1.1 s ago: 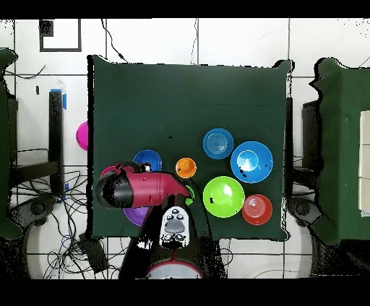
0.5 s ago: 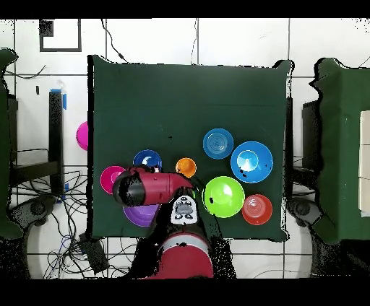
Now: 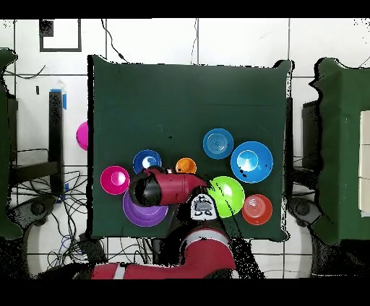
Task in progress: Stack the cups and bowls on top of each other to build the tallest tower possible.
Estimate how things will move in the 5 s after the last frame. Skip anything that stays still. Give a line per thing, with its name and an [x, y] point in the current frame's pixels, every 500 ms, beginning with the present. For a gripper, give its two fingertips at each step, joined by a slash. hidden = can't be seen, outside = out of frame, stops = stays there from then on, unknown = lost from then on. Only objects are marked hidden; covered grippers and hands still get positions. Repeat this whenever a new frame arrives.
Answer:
gripper: [157, 169]/[167, 169] [166, 163]/[177, 162] [166, 157]/[177, 157] [168, 155]/[179, 155] [170, 160]/[181, 159] [182, 162]/[193, 162] [193, 167]/[204, 166] [196, 169]/[207, 168] [193, 168]/[204, 167] [195, 168]/[205, 167] [198, 164]/[209, 163]

